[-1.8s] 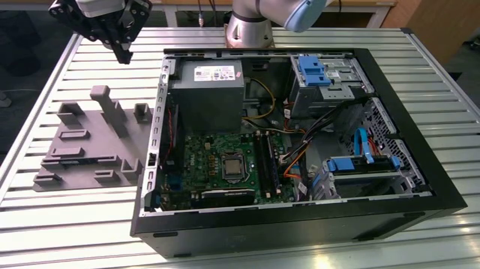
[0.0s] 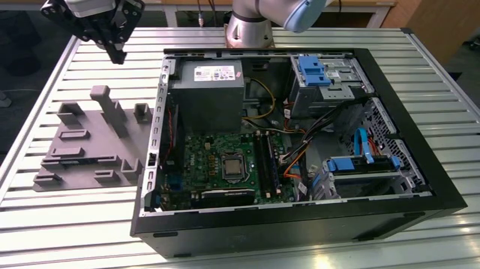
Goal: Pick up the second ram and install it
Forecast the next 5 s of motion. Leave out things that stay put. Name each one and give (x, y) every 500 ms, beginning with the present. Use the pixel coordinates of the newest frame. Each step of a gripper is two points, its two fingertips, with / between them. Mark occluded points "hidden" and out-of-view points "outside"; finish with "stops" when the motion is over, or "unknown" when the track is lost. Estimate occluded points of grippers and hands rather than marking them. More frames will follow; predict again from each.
gripper: (123, 67)/(123, 67) (122, 67)/(121, 67) (120, 67)/(120, 67) (118, 67)/(118, 67) (117, 67)/(116, 67) (115, 67)/(115, 67) (114, 67)/(114, 67) (114, 67)/(114, 67) (113, 67)/(113, 67) stops

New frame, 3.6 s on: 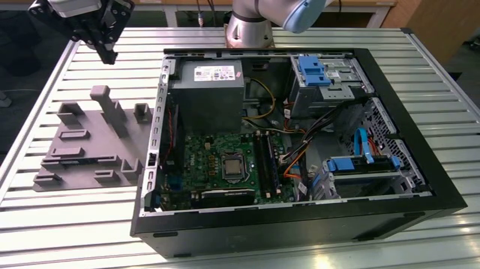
gripper: (114, 67)/(114, 67) (113, 67)/(112, 67) (111, 67)/(111, 67) (109, 67)/(108, 67) (107, 67)/(106, 67) (104, 67)/(104, 67) (100, 68)/(99, 68) (93, 68)/(93, 68) (88, 68)/(88, 68) (84, 70)/(84, 70) (84, 70)/(84, 70)

